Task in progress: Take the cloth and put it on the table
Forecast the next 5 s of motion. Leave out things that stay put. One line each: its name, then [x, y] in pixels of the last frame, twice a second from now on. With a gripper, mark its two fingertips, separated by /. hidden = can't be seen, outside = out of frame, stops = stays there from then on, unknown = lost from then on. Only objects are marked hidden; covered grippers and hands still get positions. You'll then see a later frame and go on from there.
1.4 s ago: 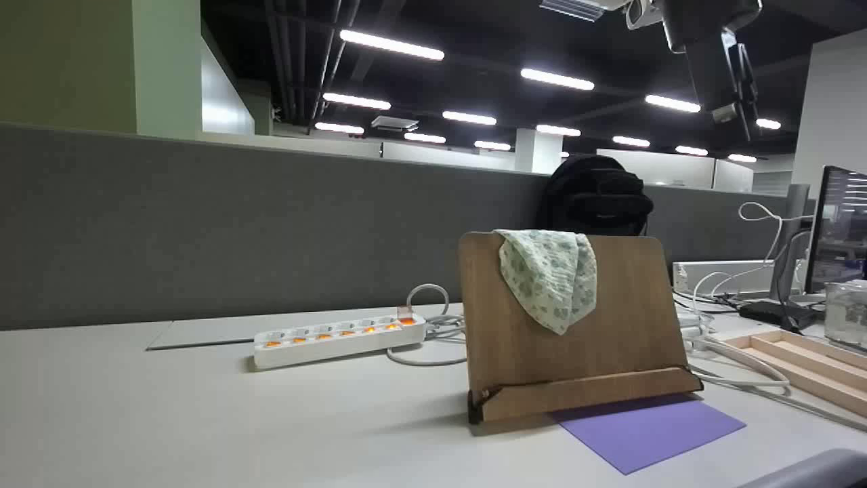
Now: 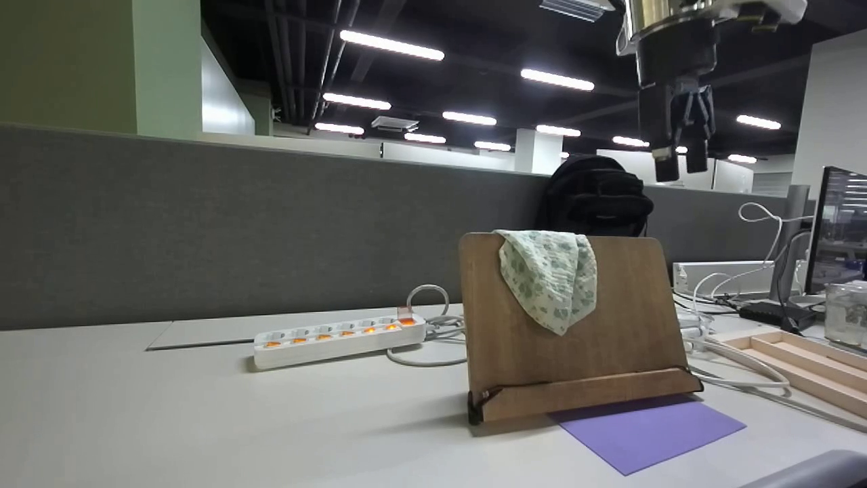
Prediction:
white cloth with green pattern: [549, 275] [549, 275] [549, 275] [549, 275] [548, 275] [546, 275] [528, 270] [440, 266] [373, 317] [366, 393] [366, 409]
gripper: [695, 170]/[670, 178] [634, 202]/[601, 202] [621, 211]/[588, 212] [602, 224]/[572, 229] [584, 252]/[560, 258] [570, 259]/[562, 261] [539, 252]/[539, 252] [451, 202]/[451, 202] [399, 254]/[399, 254] [385, 335]/[385, 336] [386, 351]/[381, 359]

